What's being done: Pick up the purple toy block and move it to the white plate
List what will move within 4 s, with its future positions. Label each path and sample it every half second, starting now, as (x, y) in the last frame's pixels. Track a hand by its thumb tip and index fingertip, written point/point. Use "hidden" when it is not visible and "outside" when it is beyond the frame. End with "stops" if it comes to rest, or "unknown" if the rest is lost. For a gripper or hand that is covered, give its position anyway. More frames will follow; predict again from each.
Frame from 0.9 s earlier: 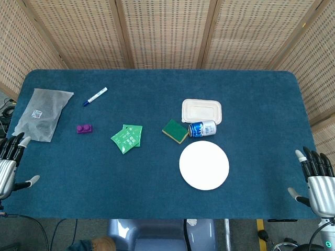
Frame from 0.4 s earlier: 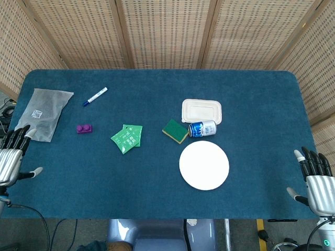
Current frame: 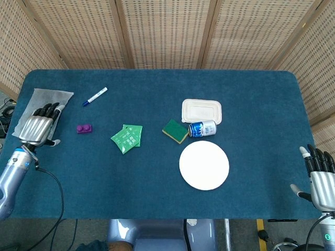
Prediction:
purple toy block: (84, 129) (84, 129) (84, 129) (88, 128) (108, 131) (142, 155) (155, 164) (168, 169) (170, 168)
left robot hand: (60, 141)/(64, 106) (79, 136)/(83, 114) (85, 134)/(88, 119) (89, 133)/(90, 122) (108, 137)/(111, 126) (139, 159)/(149, 151) (153, 167)/(164, 161) (166, 172)/(177, 167) (169, 170)/(192, 161)
right robot hand: (292, 185)/(301, 147) (294, 184)/(305, 146) (295, 183)/(305, 146) (294, 182)/(305, 145) (295, 183)/(306, 146) (296, 182)/(305, 146) (300, 181)/(311, 145) (306, 181)/(320, 145) (306, 181)/(320, 145)

